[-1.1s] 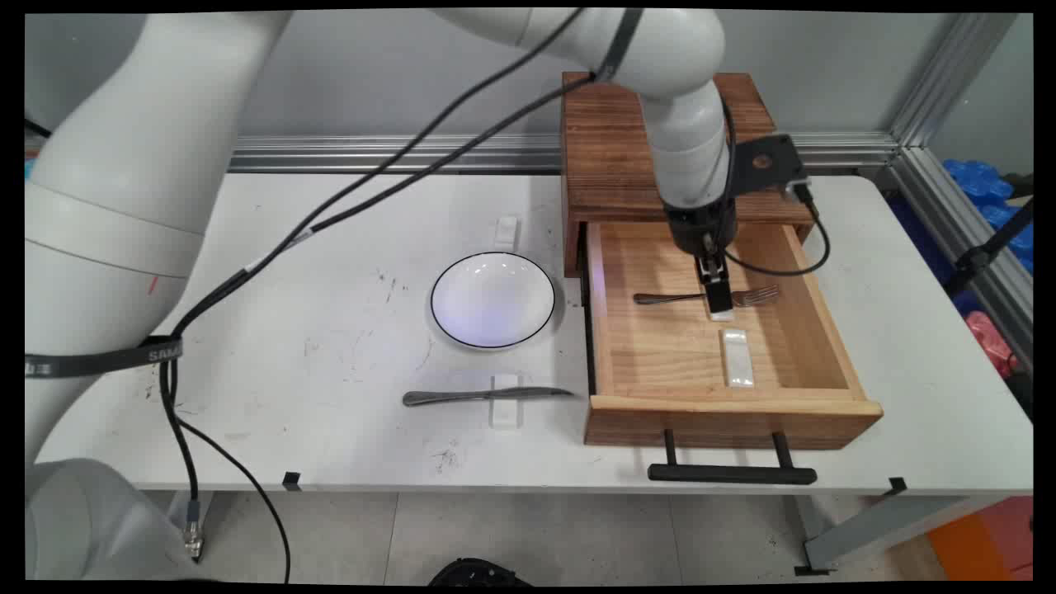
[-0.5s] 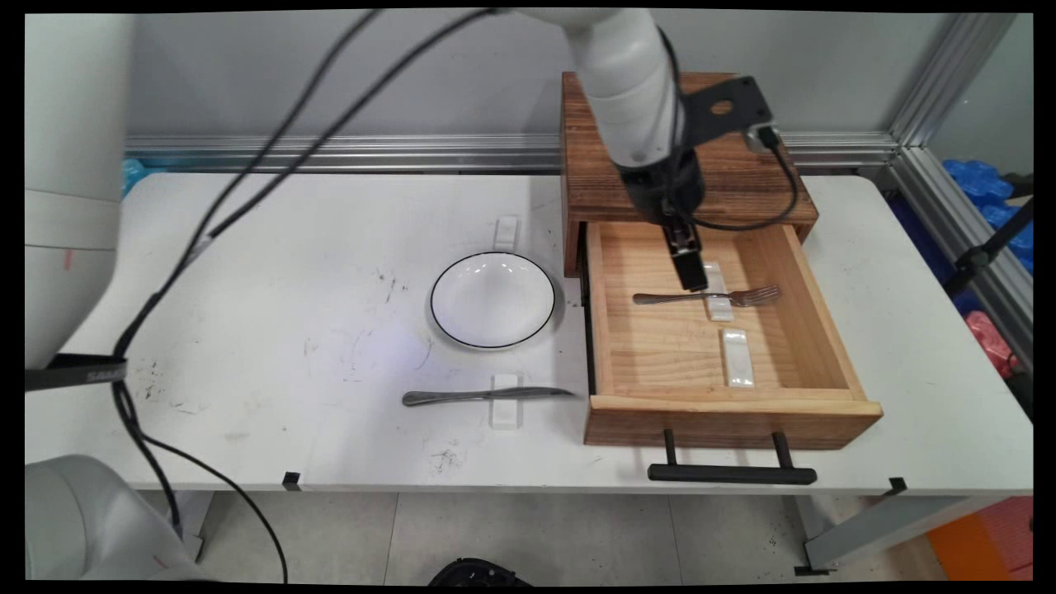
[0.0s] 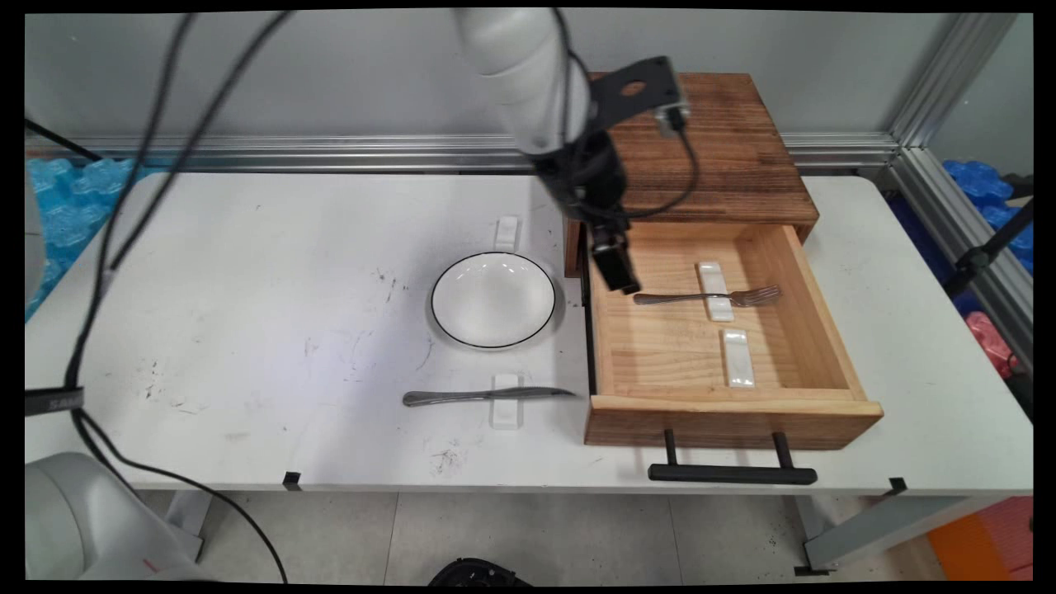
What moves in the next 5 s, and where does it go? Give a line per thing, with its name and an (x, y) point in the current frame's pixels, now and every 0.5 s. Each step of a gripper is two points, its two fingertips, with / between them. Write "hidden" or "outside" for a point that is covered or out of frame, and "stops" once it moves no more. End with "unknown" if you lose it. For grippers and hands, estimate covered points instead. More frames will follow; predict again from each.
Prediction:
silver table knife: (488, 394) (488, 394) (488, 394) (488, 394) (488, 394) (488, 394) (488, 394) (489, 395) (490, 397) (478, 396) (456, 377)
black robot gripper: (632, 290)/(625, 234) (547, 301)/(545, 240) (474, 324)/(479, 261) (429, 362)/(440, 297) (430, 396)/(441, 331) (446, 421)/(455, 355) (462, 424)/(468, 364) (474, 418)/(477, 376) (478, 406)/(480, 389) (467, 401)/(469, 391) (446, 384)/(447, 374)

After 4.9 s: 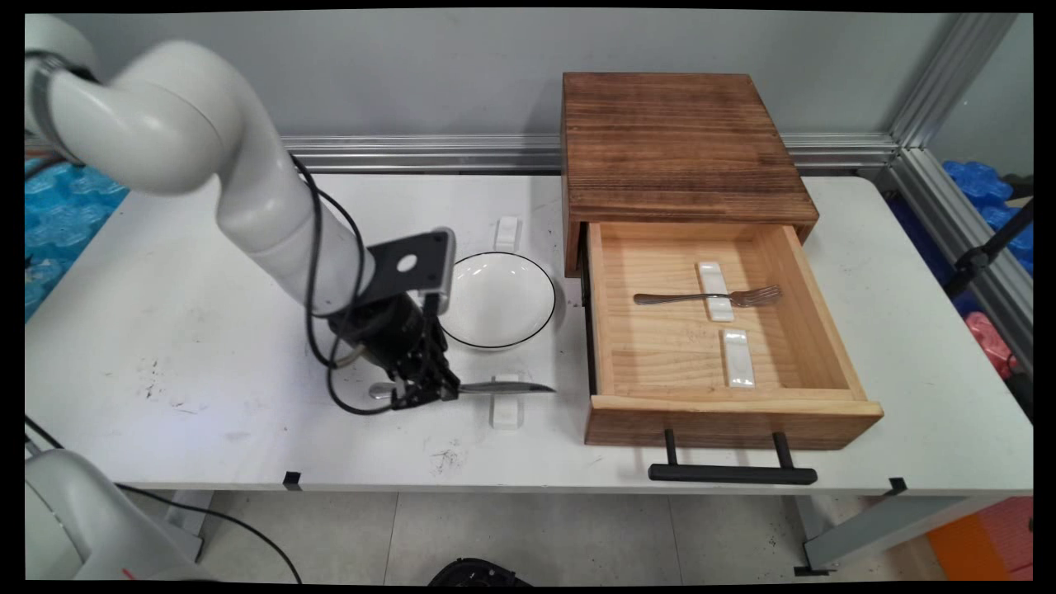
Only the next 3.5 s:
silver table knife: (462, 388) (460, 350) (532, 316) (627, 290) (687, 290) (705, 305) (707, 325) (709, 344)
black robot gripper: (450, 394)/(452, 384) (450, 356)/(451, 346) (519, 324)/(520, 313) (612, 299)/(610, 287) (675, 300)/(673, 288) (696, 314)/(694, 302) (702, 333)/(700, 321) (708, 353)/(707, 339)

